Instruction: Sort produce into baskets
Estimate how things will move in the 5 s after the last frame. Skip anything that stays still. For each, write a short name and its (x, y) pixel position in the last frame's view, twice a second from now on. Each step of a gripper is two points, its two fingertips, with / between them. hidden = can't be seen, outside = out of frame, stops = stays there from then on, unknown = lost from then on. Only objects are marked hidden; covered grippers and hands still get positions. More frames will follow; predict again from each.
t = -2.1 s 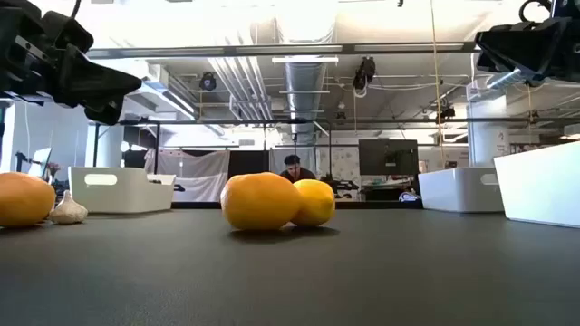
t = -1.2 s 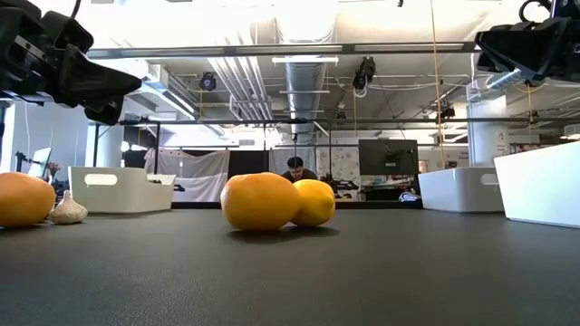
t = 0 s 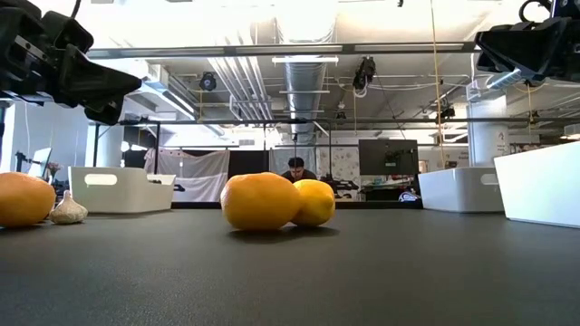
orange: (16, 199) (16, 199) (16, 199) (16, 199) (16, 199) (16, 199) (16, 199) (16, 199) (16, 199) (73, 127) (141, 84)
left gripper: (141, 81)/(140, 84) (141, 81)/(140, 84) (146, 74)/(145, 77) (154, 63)/(154, 69) (158, 66)/(154, 75) (127, 90)/(89, 103) (64, 153)/(15, 154) (56, 200)/(0, 198) (55, 219)/(0, 214) (107, 148)/(56, 134) (161, 95)/(132, 87)

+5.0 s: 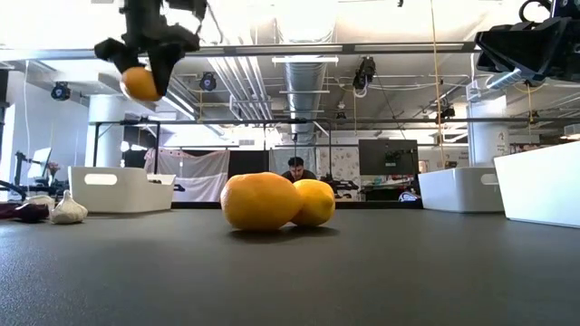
orange: (141, 84) (143, 129) (143, 164) (145, 178) hidden hidden hidden hidden hidden hidden hidden
left gripper: (161, 95)/(132, 87) (159, 139)/(134, 133) (157, 175)/(133, 169) (156, 189)/(134, 182) (159, 195)/(129, 187) (170, 161)/(142, 156) (193, 90)/(177, 106) (217, 64)/(222, 91) (234, 138)/(257, 145) (241, 196)/(271, 192) (237, 205)/(264, 197)
right gripper: (475, 38)/(476, 65) (475, 38)/(476, 65) (475, 38)/(476, 65) (461, 50)/(463, 59) (455, 55)/(458, 59) (455, 55)/(458, 59) (452, 59)/(454, 64) (447, 59)/(448, 65) (437, 33)/(438, 41) (423, 2)/(424, 8) (412, 0)/(417, 0)

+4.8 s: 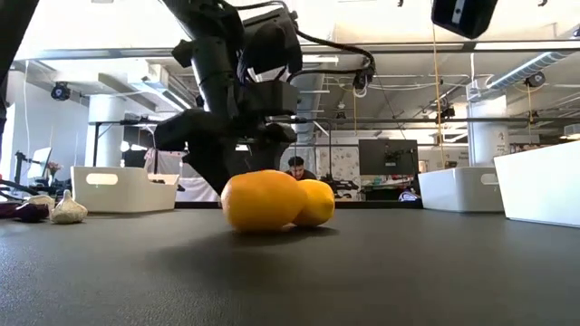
orange: hidden (246, 181) (183, 90) (145, 145) hidden hidden hidden hidden hidden hidden hidden
orange: (264, 200) (266, 201) (266, 201) (266, 201) (266, 201) (266, 201) (266, 201) (266, 201) (266, 201) (266, 201) (263, 186)
left gripper: (238, 210)/(267, 204) (236, 197)/(258, 187) (190, 100)/(183, 93) (157, 154)/(139, 150) (147, 179)/(121, 176) (153, 185)/(120, 183) (179, 101)/(164, 118) (191, 62)/(205, 91) (220, 121)/(246, 134) (244, 193)/(264, 183) (257, 196)/(262, 181)
right gripper: (412, 0)/(417, 0) outside outside outside outside outside outside outside outside (430, 23)/(439, 26) (449, 23)/(457, 26)

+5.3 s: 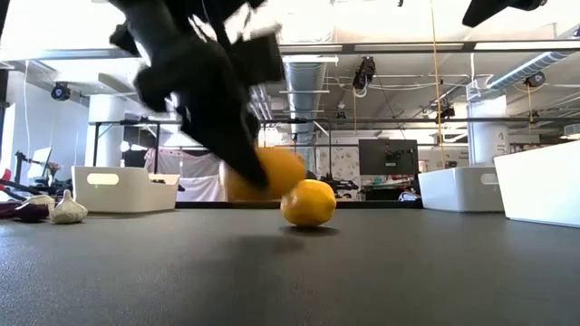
orange: (262, 175) (165, 64) (121, 106) (124, 140) (116, 167) (114, 173) (112, 179) (111, 184) stops
left gripper: (263, 188)/(259, 172) (159, 67)/(167, 61) (128, 116)/(109, 106) (131, 152)/(115, 143) (121, 178)/(108, 169) (144, 134)/(133, 138) (168, 90)/(158, 106) (197, 49)/(192, 76) (243, 100)/(245, 111) (285, 158)/(290, 153) (307, 171)/(314, 164)
right gripper: (463, 23)/(471, 25) (478, 29)/(487, 32) (443, 28)/(450, 31) (440, 16)/(447, 19) (445, 15)/(453, 18) (438, 30)/(440, 25) (431, 44)/(428, 31) (424, 54)/(416, 34) (424, 48)/(414, 26) (425, 45)/(414, 20) (420, 41)/(409, 15)

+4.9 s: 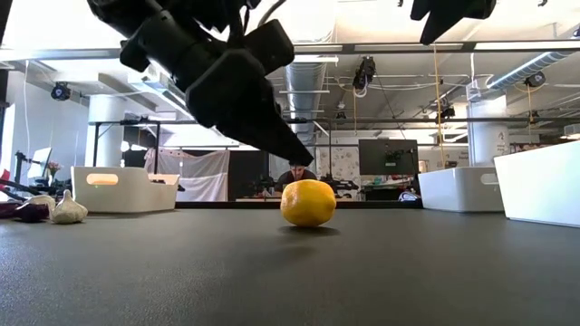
lemon: (308, 203) (310, 203) (313, 201) (306, 195) (233, 161) (161, 127) (137, 154) (130, 169) hidden hidden hidden
left gripper: (307, 166)/(313, 159) (307, 186)/(318, 177) (312, 203)/(318, 191) (307, 213)/(307, 197) (235, 174)/(231, 163) (164, 135)/(155, 129) (140, 164)/(127, 159) (133, 178)/(118, 173) (137, 167)/(122, 163) (151, 145)/(134, 144) (166, 123)/(146, 126)
right gripper: (423, 43)/(413, 19) (410, 35)/(397, 5) (404, 40)/(390, 13) (398, 44)/(384, 20) (388, 45)/(378, 24) (379, 46)/(371, 27) outside outside outside outside outside

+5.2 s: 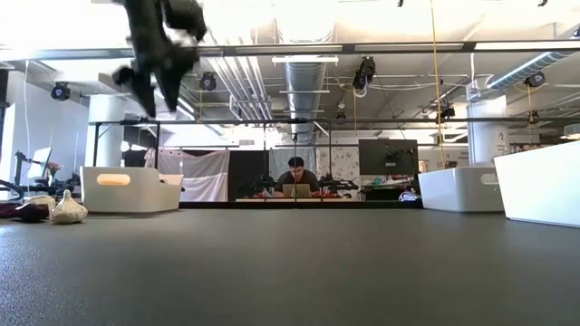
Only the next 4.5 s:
lemon: hidden hidden hidden hidden hidden hidden (87, 93) (142, 120) (145, 159) (138, 173)
left gripper: (172, 112)/(152, 117) (45, 101)/(30, 104) (3, 162)/(0, 151) (0, 198)/(0, 184) (0, 205)/(0, 192) (17, 138)/(10, 128) (105, 101)/(80, 93) (156, 122)/(133, 120) (158, 165)/(133, 162) (152, 177)/(125, 174)

